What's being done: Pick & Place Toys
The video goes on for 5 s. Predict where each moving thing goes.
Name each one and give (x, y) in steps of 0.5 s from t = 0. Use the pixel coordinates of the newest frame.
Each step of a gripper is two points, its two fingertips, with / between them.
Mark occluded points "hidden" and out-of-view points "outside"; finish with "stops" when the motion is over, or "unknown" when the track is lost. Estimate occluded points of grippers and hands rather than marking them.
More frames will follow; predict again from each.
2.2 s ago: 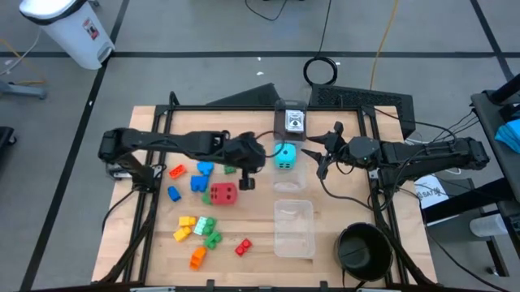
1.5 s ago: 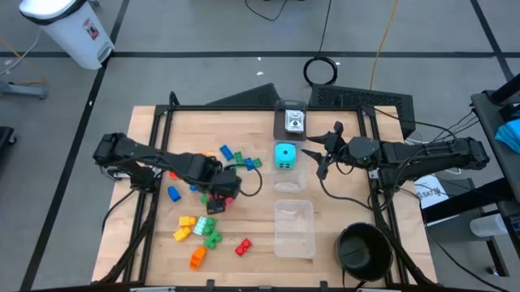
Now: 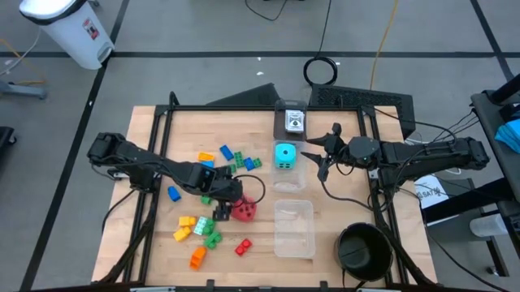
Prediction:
red die: (243, 208) (240, 207) (237, 205) (234, 203) (237, 206) (240, 210) (242, 212) (245, 213) (248, 209) (261, 192) (273, 176)
robot's left gripper: (235, 189)/(234, 207) (241, 191)/(237, 208) (235, 187)/(240, 203) (227, 187)/(236, 198) (236, 198)/(243, 207) (233, 198)/(239, 208) (238, 200)/(243, 212) (237, 205)/(244, 216) (235, 208)/(240, 214) (242, 201)/(244, 207) (261, 168)/(263, 175)

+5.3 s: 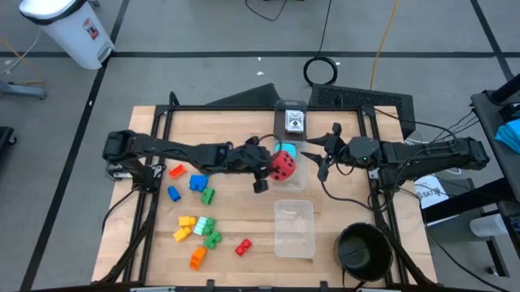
red die: (281, 165) (286, 168) (285, 173) stops
robot's left gripper: (276, 161)/(277, 168) (282, 164)/(283, 171) (282, 158)/(285, 177) (270, 145)/(274, 168) (222, 138)/(225, 161) (222, 142)/(227, 161) (219, 139)/(225, 158) (223, 143)/(230, 160) (223, 137)/(226, 152) (227, 142)/(223, 155) (224, 151)/(222, 159)

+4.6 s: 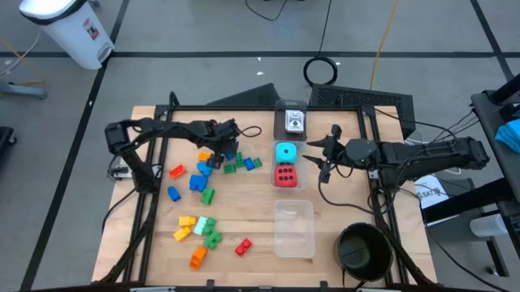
long blue brick: (228, 152) hidden (240, 145) (248, 148) (253, 150) (253, 150) (262, 162) (284, 195) (297, 218) (300, 226) (300, 226)
robot's left gripper: (227, 144)/(223, 157) (223, 150)/(223, 156) (226, 142)/(227, 149) (248, 142)/(249, 150) (250, 143)/(251, 150) (249, 143)/(251, 150) (251, 151)/(254, 161) (243, 148)/(246, 160) (229, 142)/(233, 150) (230, 144)/(233, 150) (224, 157)/(229, 163)
robot's right gripper: (303, 154)/(306, 144) (303, 154)/(306, 145) (301, 156)/(304, 147) (277, 164)/(281, 151) (253, 155)/(258, 144) (251, 153)/(253, 148) (259, 158)/(260, 155) (286, 200)/(285, 196) (297, 213)/(296, 206) (292, 221)/(288, 203) (300, 214)/(295, 195)

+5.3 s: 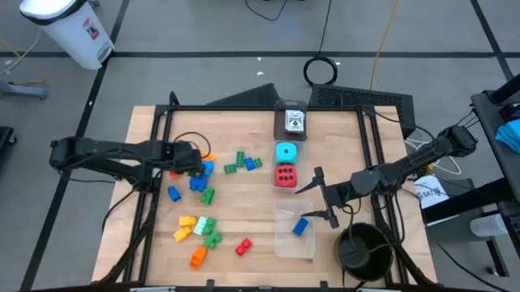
red-orange brick: (177, 171) (177, 171) (188, 170) hidden hidden hidden hidden hidden (253, 185) (263, 188) (264, 187)
light blue block: (206, 168) (206, 168) (216, 168) (233, 165) stops
yellow-orange brick: (206, 157) (206, 157) hidden hidden hidden hidden hidden hidden (210, 144) stops
green brick: (230, 169) (230, 169) (230, 169) (244, 173) stops
robot's left gripper: (186, 166)/(196, 169) (176, 168)/(187, 169) (195, 166)/(206, 168) (215, 157)/(224, 162) (209, 158)/(219, 161) (212, 160)/(221, 162) (211, 157)/(216, 160) (238, 170)/(240, 176) (254, 185)/(254, 193) (263, 187)/(263, 195) (264, 185)/(264, 193)
robot's right gripper: (300, 214)/(295, 194) (300, 213)/(295, 194) (300, 213)/(295, 194) (300, 213)/(295, 194) (300, 213)/(295, 194) (300, 213)/(295, 194) (300, 213)/(295, 194) (293, 204)/(290, 185) (272, 192)/(272, 175) (268, 195)/(267, 178) (266, 194)/(266, 178)

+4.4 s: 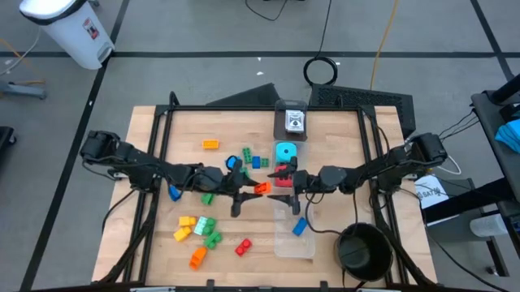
red-orange brick: (262, 188) (263, 187) (267, 187) (275, 189) (283, 191) (295, 210) (291, 218) stops
robot's left gripper: (263, 187)/(263, 195) (263, 186)/(263, 194) (265, 185)/(265, 193) (274, 189)/(273, 197) (273, 187)/(274, 196) (268, 178)/(269, 199) (248, 162)/(250, 182) (251, 153)/(253, 174) (251, 153)/(253, 174) (251, 158)/(253, 177) (207, 170)/(211, 188)
robot's right gripper: (268, 195)/(267, 177) (266, 194)/(266, 178) (266, 193)/(266, 179) (266, 192)/(266, 181) (270, 188)/(269, 182) (289, 219)/(287, 213) (293, 232)/(286, 214) stops

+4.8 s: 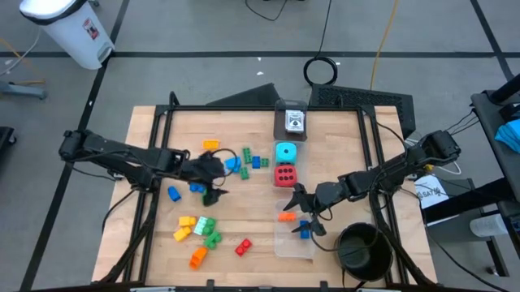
large blue block: (198, 183) hidden hidden hidden hidden (196, 189) (200, 189) (205, 190) (219, 189) (241, 189) (259, 189)
green stepped block: (207, 196) (209, 197) (210, 197) (211, 202) (212, 209) (212, 213) stops
robot's left gripper: (228, 172)/(230, 191) (199, 172)/(201, 188) (200, 176)/(202, 190) (208, 178)/(210, 191) (197, 172)/(210, 182) (187, 180)/(200, 192) (192, 181)/(203, 193) (192, 183)/(201, 194) (244, 189)/(248, 203) (261, 182)/(263, 198) (262, 182)/(264, 197)
robot's right gripper: (291, 231)/(284, 212) (291, 231)/(284, 212) (291, 231)/(284, 212) (291, 231)/(284, 212) (291, 231)/(283, 213) (292, 233)/(284, 214) (292, 233)/(284, 214) (292, 232)/(284, 214) (280, 207)/(279, 187) (258, 200)/(262, 182) (248, 198)/(252, 184)

